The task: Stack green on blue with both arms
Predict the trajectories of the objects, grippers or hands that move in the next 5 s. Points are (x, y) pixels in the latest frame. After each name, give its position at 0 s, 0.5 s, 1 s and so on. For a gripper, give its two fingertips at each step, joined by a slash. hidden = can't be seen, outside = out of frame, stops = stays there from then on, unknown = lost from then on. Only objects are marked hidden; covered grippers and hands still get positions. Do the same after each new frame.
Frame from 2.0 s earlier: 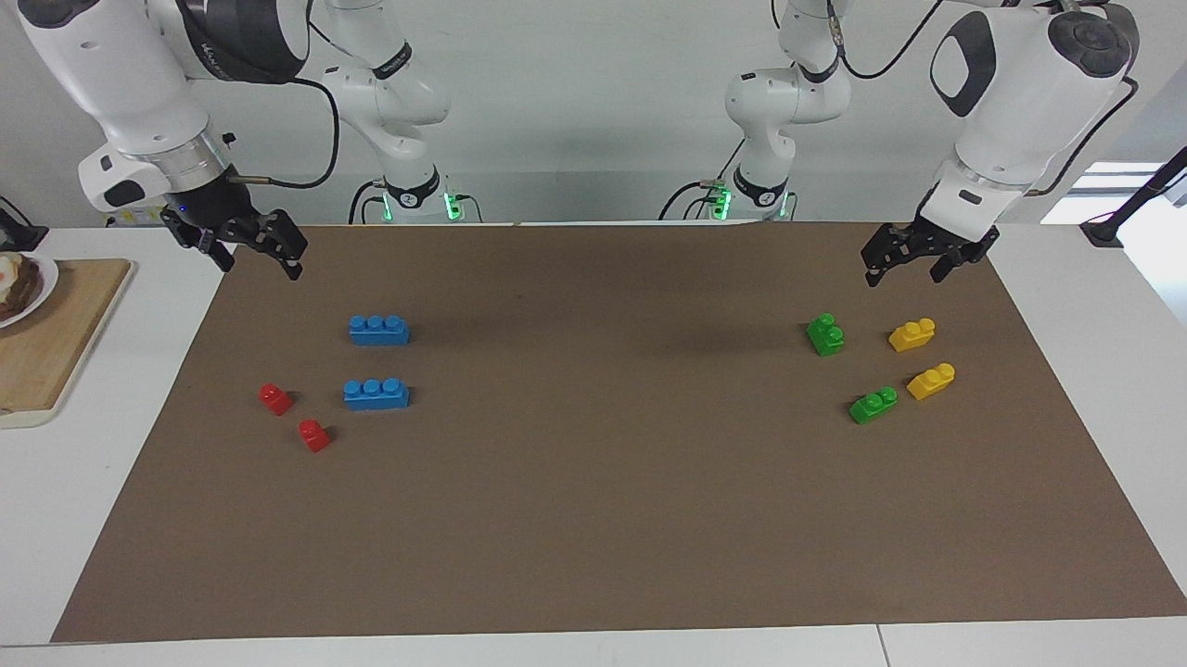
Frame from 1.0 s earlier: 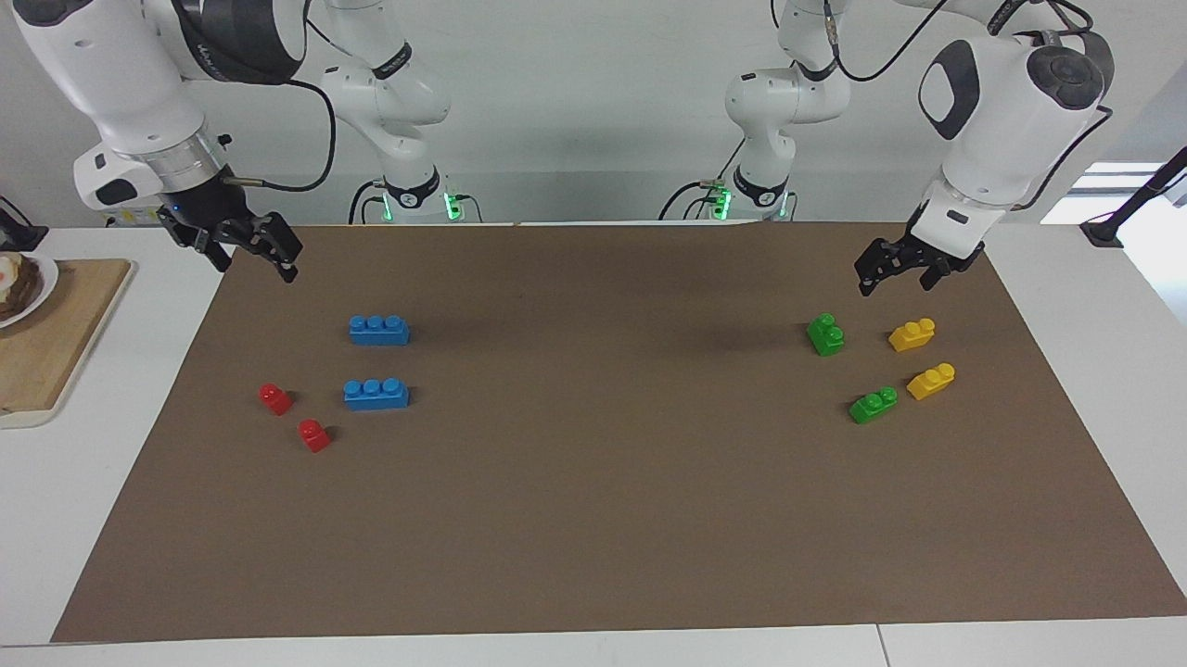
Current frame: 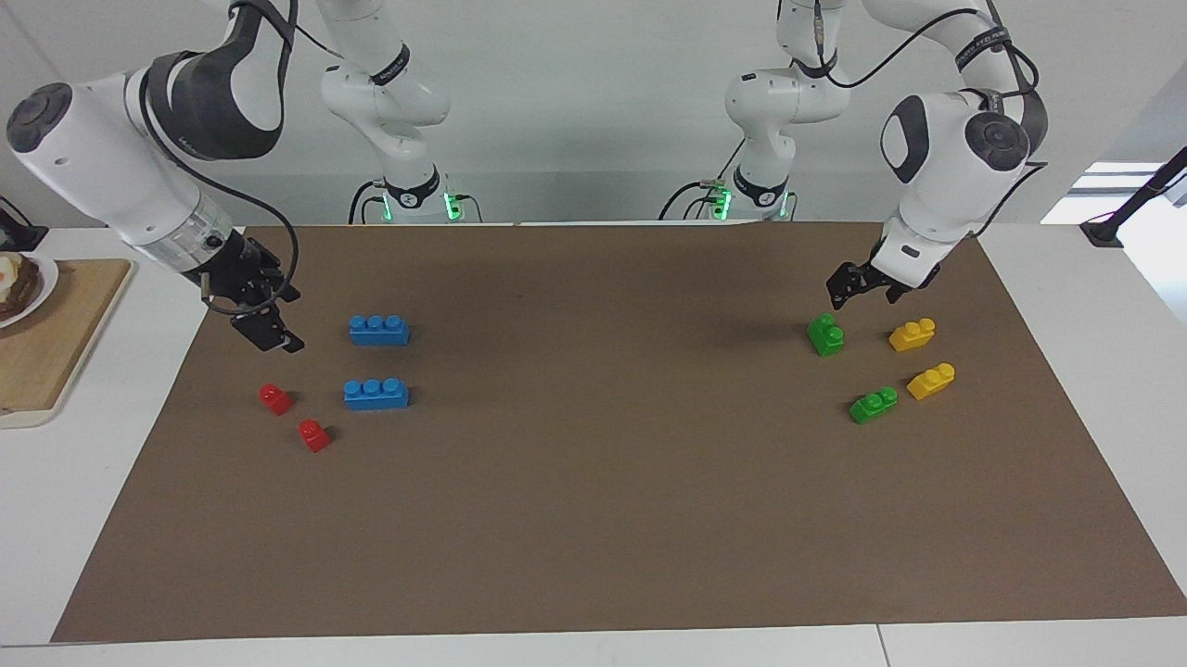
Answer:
long blue brick: (377, 393) (377, 393) (377, 393) (377, 393) (377, 393) (377, 393) (377, 393) (377, 393) (382, 400) (415, 403) (553, 373)
green brick: (825, 333) (825, 333) (825, 333) (825, 333) (825, 334) (828, 335) (836, 330) (829, 324) (788, 316) (747, 315) (734, 318)
robot's left gripper: (839, 306)/(889, 299) (825, 318)/(872, 312) (819, 325)/(866, 319) (812, 335)/(857, 329) (809, 341)/(849, 335) (819, 341)/(835, 339) (827, 335)/(843, 333) (822, 330)/(836, 323) (781, 330)/(791, 318) (749, 329)/(755, 314) (735, 327)/(738, 311)
robot's right gripper: (294, 301)/(298, 347) (313, 327)/(308, 375) (325, 341)/(319, 388) (339, 359)/(331, 404) (348, 367)/(343, 411) (353, 371)/(350, 415) (360, 380)/(356, 424) (364, 389)/(359, 422) (364, 402)/(361, 417) (392, 407)/(389, 424) (540, 374)/(540, 391)

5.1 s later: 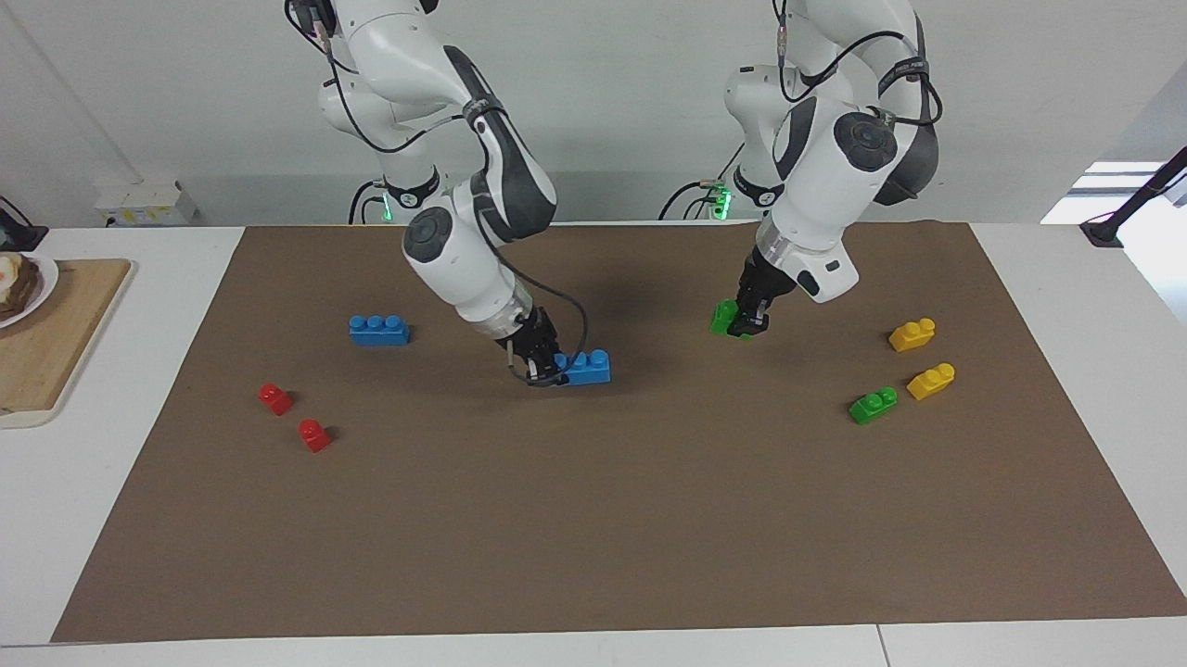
long blue brick: (582, 367) (601, 365) (596, 376) (606, 369) stops
green brick: (731, 319) (722, 337) (704, 339) (668, 341) (653, 345) (635, 352) (621, 350) stops
robot's left gripper: (736, 333)/(737, 317) (732, 352)/(729, 336) (711, 353)/(709, 337) (671, 355)/(671, 339) (655, 358)/(652, 342) (636, 366)/(632, 350) (618, 363)/(616, 347) (619, 364)/(618, 349) (618, 367)/(616, 352) (619, 368)/(617, 352) (648, 377)/(640, 335)
robot's right gripper: (562, 366)/(563, 383) (584, 362)/(583, 378) (579, 372)/(577, 387) (591, 367)/(591, 381) stops

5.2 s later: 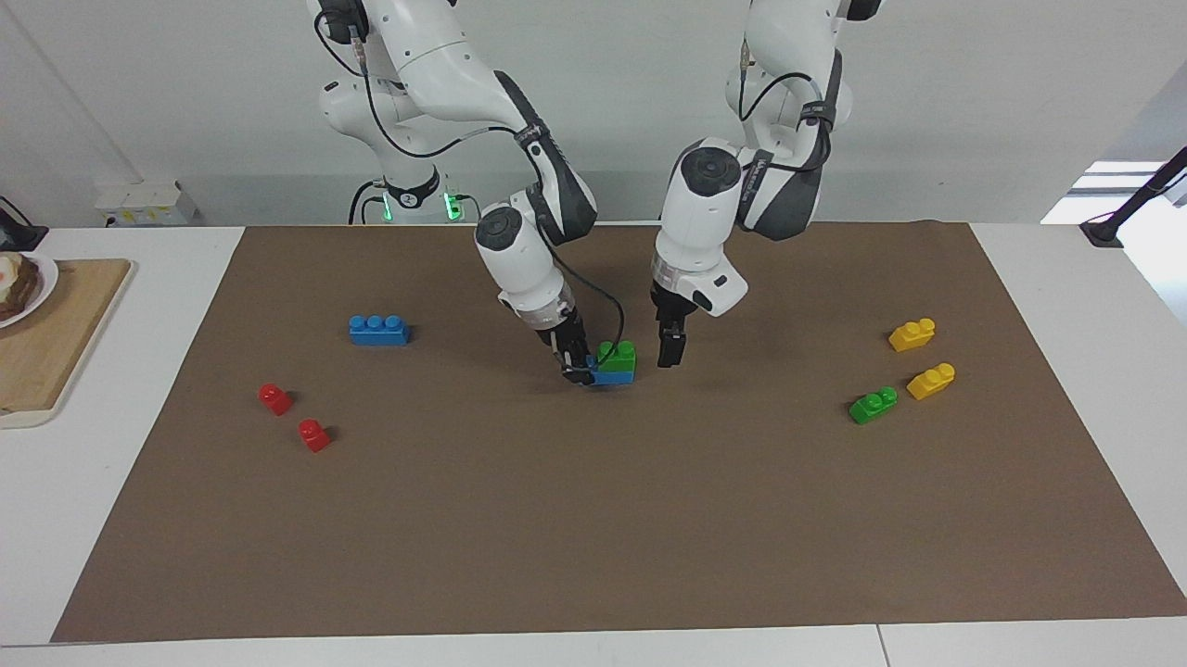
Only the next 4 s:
robot's left gripper: (664, 367)/(660, 324) (766, 340)/(771, 296) (854, 304)/(883, 272) (894, 276)/(948, 269) (900, 271)/(958, 267) (880, 271)/(940, 271) (862, 274)/(923, 275) stops
robot's right gripper: (590, 365)/(591, 383) (584, 357)/(583, 394) (545, 354)/(541, 398) (443, 356)/(453, 395) (341, 330)/(377, 356) (286, 297)/(342, 305) (260, 277)/(321, 285) (255, 267)/(316, 274) (255, 267)/(316, 274)

